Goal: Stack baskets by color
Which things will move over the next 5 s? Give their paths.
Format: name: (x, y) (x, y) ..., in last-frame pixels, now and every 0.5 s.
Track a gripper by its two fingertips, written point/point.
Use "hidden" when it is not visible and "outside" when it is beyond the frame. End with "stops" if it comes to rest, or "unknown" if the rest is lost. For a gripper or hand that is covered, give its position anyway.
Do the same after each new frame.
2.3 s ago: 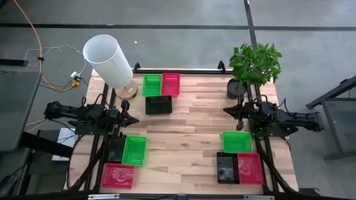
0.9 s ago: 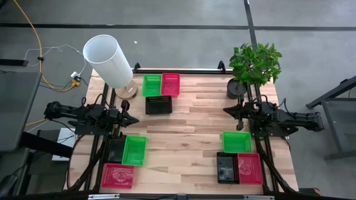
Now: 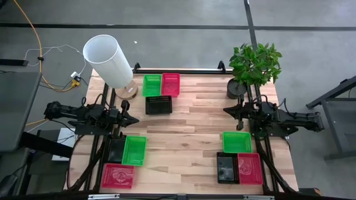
robot's left gripper: (139, 121)/(139, 122) (138, 119)/(138, 119) (137, 116)/(137, 116) (137, 116)/(137, 116) (145, 110)/(145, 115) (147, 99)/(148, 107) (143, 92)/(142, 99) (145, 92)/(143, 98) (144, 92)/(144, 96) (144, 92)/(144, 92) (151, 90)/(151, 90)
robot's right gripper: (223, 109)/(223, 109) (231, 105)/(231, 105) (224, 116)/(223, 111) (218, 130)/(217, 124) (217, 135)/(216, 129) (217, 134)/(215, 128) (217, 133)/(215, 127) stops

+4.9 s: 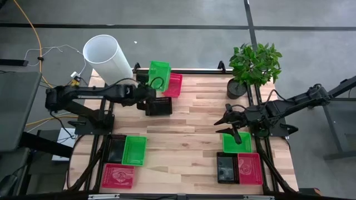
green plastic basket: (159, 77) (146, 123) (140, 139) (135, 147) (134, 149) stops
robot's left gripper: (150, 88)/(150, 88) (136, 133)/(136, 133) (118, 161)/(118, 161) (122, 160)/(122, 160) (121, 161)/(121, 161) (123, 159)/(123, 162) (129, 158)/(127, 166) (144, 150)/(143, 158) (151, 135)/(150, 143) (148, 117)/(146, 125) (149, 116)/(146, 124)
robot's right gripper: (216, 131)/(214, 125) (215, 131)/(213, 124) (214, 129)/(213, 123) (214, 128)/(213, 122) (214, 128)/(213, 122) (214, 128)/(213, 122) (214, 128)/(213, 122) (214, 128)/(213, 121) (214, 128)/(213, 121) (213, 125)/(212, 119) (214, 124)/(214, 118)

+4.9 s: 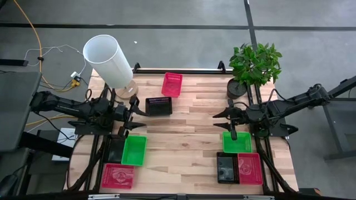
green plastic basket: (237, 142) (237, 142) (237, 142) (237, 142) (237, 142) (236, 141) (221, 130) (197, 122) (185, 126) (180, 130) (160, 143)
black plastic basket: (228, 168) (228, 168) (228, 168) (228, 168) (228, 168) (229, 174) (229, 177) stops
robot's left gripper: (149, 116)/(146, 124) (149, 116)/(146, 124) (149, 116)/(146, 124) (150, 117)/(147, 125) (150, 117)/(147, 125) (149, 117)/(147, 125) (144, 112)/(142, 121) (145, 112)/(143, 121) (150, 111)/(149, 119) (151, 111)/(149, 119) (146, 108)/(145, 117)
robot's right gripper: (213, 124)/(213, 118) (230, 132)/(232, 128) (246, 137)/(251, 134) (246, 139)/(251, 137) (246, 140)/(251, 138) (246, 134)/(247, 134) (231, 114)/(231, 114) (198, 115)/(198, 115) (190, 110)/(190, 110) (189, 110)/(189, 110) (159, 130)/(159, 130)

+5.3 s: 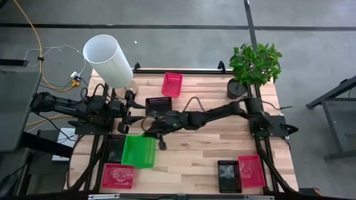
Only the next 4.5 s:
robot's right gripper: (142, 136)/(142, 136) (135, 138)/(135, 138) (136, 134)/(136, 134) (137, 134)/(137, 133) (147, 139)/(145, 131) (179, 139)/(177, 132) (183, 133)/(183, 126) (185, 121)/(186, 113) stops

